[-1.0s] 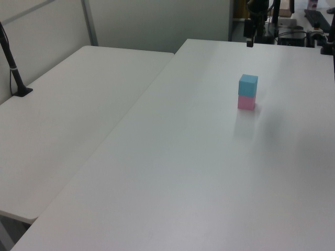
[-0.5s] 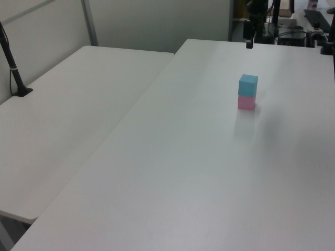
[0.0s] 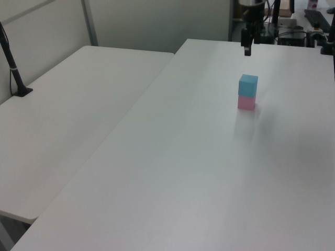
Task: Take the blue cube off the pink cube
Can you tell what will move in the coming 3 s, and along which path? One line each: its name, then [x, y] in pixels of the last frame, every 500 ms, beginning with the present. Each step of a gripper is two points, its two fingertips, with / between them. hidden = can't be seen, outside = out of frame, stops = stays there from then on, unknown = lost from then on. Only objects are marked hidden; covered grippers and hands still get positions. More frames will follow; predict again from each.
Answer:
blue cube: [248, 86] [248, 86] [249, 85] [235, 73] [211, 89] [203, 99] [202, 100]
gripper: [256, 44]/[248, 55] [252, 67]/[245, 79] [253, 78]/[249, 89] [239, 69]/[235, 76] [215, 82]/[212, 89] [206, 96]/[203, 103] [205, 83]/[199, 94]

